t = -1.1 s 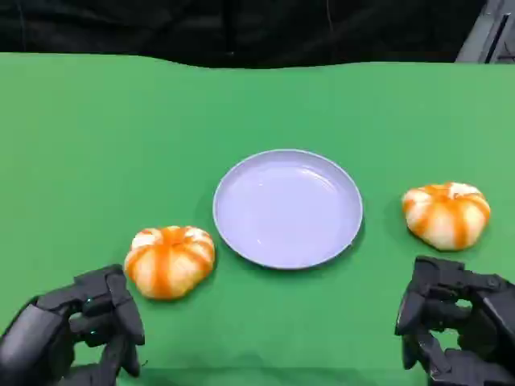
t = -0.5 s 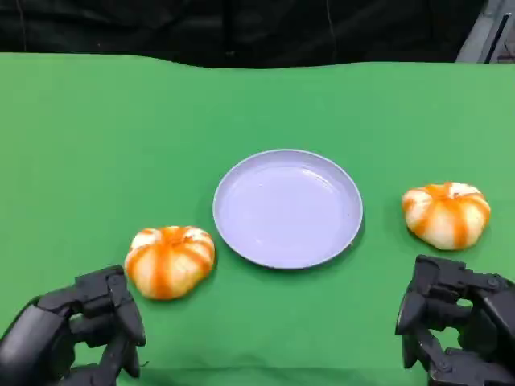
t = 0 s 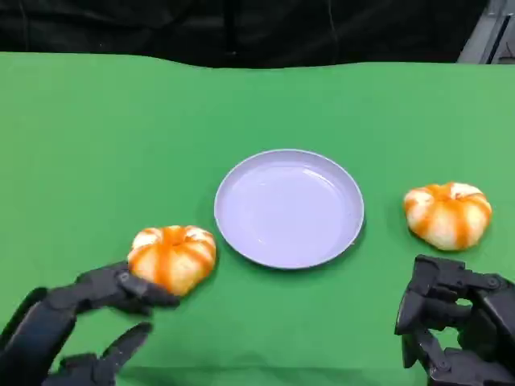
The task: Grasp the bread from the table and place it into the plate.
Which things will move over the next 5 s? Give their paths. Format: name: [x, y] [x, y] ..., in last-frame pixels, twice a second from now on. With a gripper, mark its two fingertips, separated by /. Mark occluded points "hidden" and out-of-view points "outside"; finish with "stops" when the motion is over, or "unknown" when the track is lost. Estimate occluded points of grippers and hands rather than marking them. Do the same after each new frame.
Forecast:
orange-striped bread roll: [170, 262] [170, 262] [170, 262] [170, 262] [170, 262] [170, 259] [171, 245] [174, 220] [181, 195] [208, 180] [247, 191]
left gripper: [150, 325]/[179, 302] [167, 319]/[191, 211] [176, 319]/[191, 222] [178, 311]/[186, 227] [183, 302]/[188, 227] [185, 293]/[190, 230] [187, 274]/[192, 222] [187, 244]/[195, 205] [190, 217]/[201, 187] [212, 208]/[228, 174] [248, 218]/[269, 188]
right gripper: [407, 366]/[398, 332] [405, 367]/[395, 332] [402, 368]/[392, 334] [401, 370]/[390, 336] [399, 372]/[388, 339] stops

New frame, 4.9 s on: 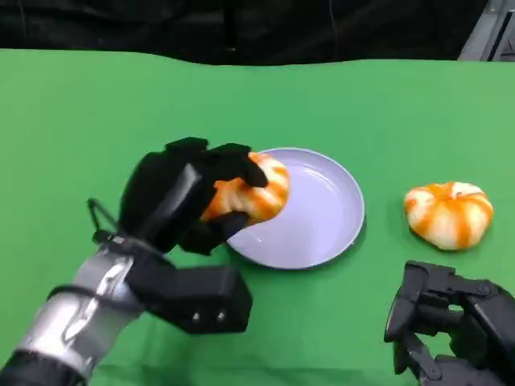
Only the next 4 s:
orange-striped bread roll: [245, 188] [256, 204] [265, 198] [258, 207] [257, 212] [254, 216] [249, 217] [250, 217] [253, 217]
left gripper: [247, 216]/[266, 183] [252, 225]/[281, 204] [266, 219]/[286, 203] [279, 211]/[304, 166] [276, 219]/[295, 144] [269, 218]/[288, 135] [214, 238]/[242, 207] [141, 336]/[152, 299] [121, 383]/[123, 334]
right gripper: [398, 372]/[387, 339] [392, 376]/[381, 343] [381, 376]/[372, 345] [378, 378]/[368, 347] [377, 378]/[367, 347] [377, 379]/[366, 347] [378, 375]/[368, 343] [388, 367]/[378, 334] [400, 364]/[390, 330]

